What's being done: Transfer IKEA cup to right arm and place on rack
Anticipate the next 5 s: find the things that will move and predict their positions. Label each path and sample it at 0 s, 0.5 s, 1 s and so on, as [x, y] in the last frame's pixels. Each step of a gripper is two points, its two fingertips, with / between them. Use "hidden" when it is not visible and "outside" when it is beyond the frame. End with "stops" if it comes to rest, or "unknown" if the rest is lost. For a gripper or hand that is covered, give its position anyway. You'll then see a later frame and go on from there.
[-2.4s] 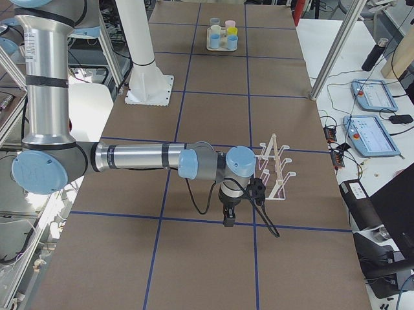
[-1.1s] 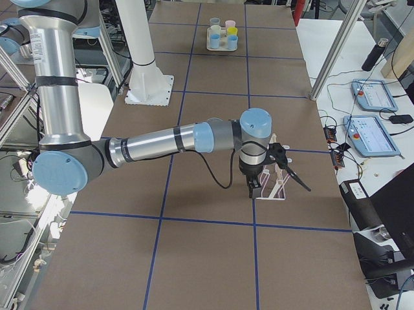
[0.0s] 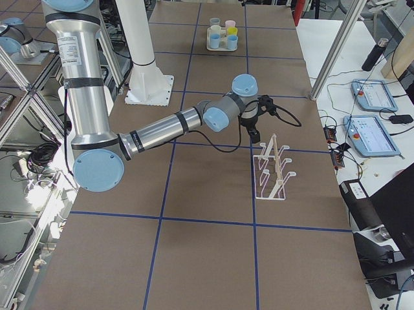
pink cup: [230, 25] [230, 25] [230, 25] [230, 24] [230, 23] [237, 15] [244, 6] [246, 5] [245, 16] [240, 25] [235, 32]
robot's left gripper: outside/[245, 4] [241, 10]/[237, 15] [237, 17]/[233, 21] [235, 20]/[234, 22] [234, 19]/[234, 19] [243, 5]/[243, 5] outside outside [245, 15]/[245, 14] [240, 27]/[240, 26] [233, 33]/[233, 33]
robot's right gripper: [246, 127]/[255, 143] [237, 106]/[245, 121] [235, 100]/[244, 114] [235, 100]/[243, 114] [236, 98]/[245, 112] [239, 91]/[251, 104] [237, 83]/[250, 92] [227, 67]/[242, 73] [224, 54]/[238, 60] [223, 53]/[237, 58] [221, 51]/[236, 55]

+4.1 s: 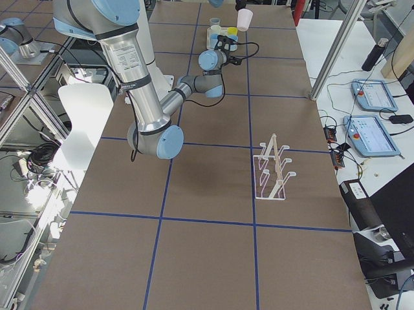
pink cup: [245, 19] [239, 27] [233, 34] [230, 39] [229, 41] [228, 42] [228, 43] [228, 43] [228, 43] [228, 43] [234, 49]
robot's left gripper: [244, 19]/[244, 19] [237, 29]/[238, 29] [232, 34]/[232, 34] [229, 37]/[229, 37] [226, 40]/[226, 40] stops
robot's right gripper: [224, 54]/[238, 59] [222, 52]/[237, 57] [221, 51]/[236, 55] [219, 50]/[234, 55] [219, 50]/[234, 54] [219, 49]/[233, 54] [218, 49]/[233, 54] [218, 49]/[232, 54] [217, 49]/[231, 53] stops

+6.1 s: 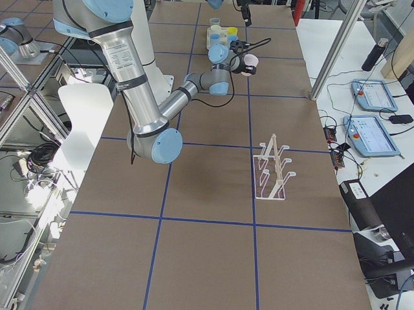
pink cup: [249, 65] [275, 88] [301, 112] [300, 133] [299, 149] [293, 154] [291, 156] [290, 157] [289, 158] [288, 162] [287, 166]
robot's left gripper: [251, 25]/[248, 26] [257, 8]/[252, 12] stops
robot's right gripper: [242, 70]/[252, 72] [271, 91]/[284, 88] [298, 121]/[312, 112] [306, 148]/[319, 138] [297, 157]/[308, 148] [291, 162]/[302, 153] [289, 165]/[300, 157] [287, 165]/[298, 157] [287, 164]/[298, 155] [286, 164]/[297, 155] [286, 162]/[299, 152]

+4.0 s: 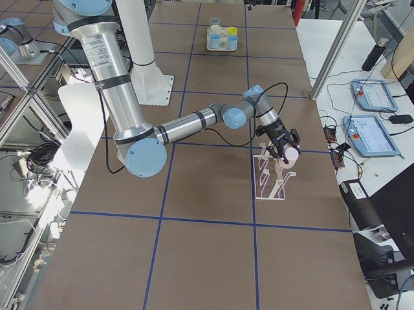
pink cup: [289, 158] [288, 162] [287, 166] stops
robot's left gripper: [255, 5]/[251, 9] [256, 5]/[251, 9] [256, 5]/[252, 10] [256, 5]/[251, 10] [255, 5]/[251, 10] [254, 4]/[250, 10] [248, 9]/[244, 15] [240, 21]/[237, 26] [237, 24]/[235, 27] [236, 26]/[235, 28] [236, 28]/[236, 28]
robot's right gripper: [287, 164]/[298, 155] [286, 164]/[297, 155] [286, 162]/[299, 152] [299, 136]/[313, 124] [279, 109]/[297, 100] [256, 86]/[272, 87] [238, 68]/[249, 76] [233, 66]/[244, 75] stops

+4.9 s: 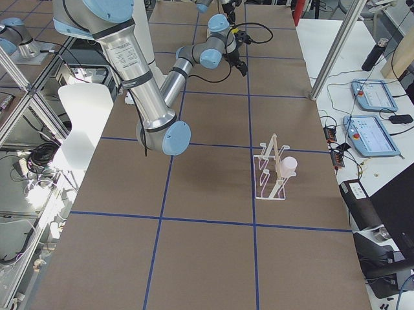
yellow cup: [233, 31] [239, 24] [244, 17] [246, 16] [242, 22] [237, 28] [234, 33] [232, 36] [230, 38] stops
robot's left gripper: [236, 27]/[235, 28] [236, 27]/[236, 27] [244, 16]/[244, 16] [253, 3]/[253, 4] [250, 1]/[250, 1] [239, 22]/[239, 22] [234, 31]/[234, 31] [232, 33]/[232, 33] [230, 36]/[230, 36] [228, 38]/[228, 38] [227, 38]/[227, 38]
robot's right gripper: [233, 66]/[244, 75] [233, 66]/[244, 74] [233, 59]/[245, 67] [227, 53]/[240, 60] [219, 49]/[234, 54] [220, 47]/[234, 52] [218, 45]/[233, 51] stops

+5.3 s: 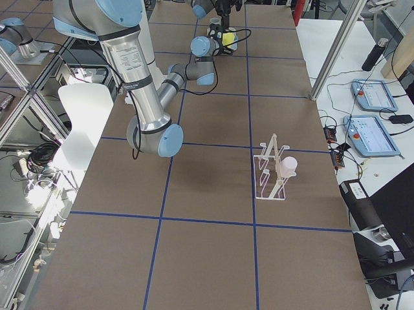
yellow cup: [228, 40] [233, 45] [237, 49] [244, 56] [262, 74] [280, 92] [289, 110] [291, 126] [292, 139] [290, 142] [289, 144]
robot's left gripper: [227, 38]/[227, 38] [227, 37]/[227, 36] [230, 35]/[232, 31] [242, 28]/[242, 27] [253, 12]/[249, 16] outside/[248, 3] stops
robot's right gripper: [220, 47]/[230, 50] [220, 47]/[230, 50] [223, 49]/[233, 52] [236, 60]/[246, 62] [255, 76]/[267, 74] [275, 96]/[289, 89] [288, 123]/[302, 115] [292, 140]/[305, 132] [289, 145]/[302, 137] [287, 148]/[300, 141] [286, 150]/[299, 143]

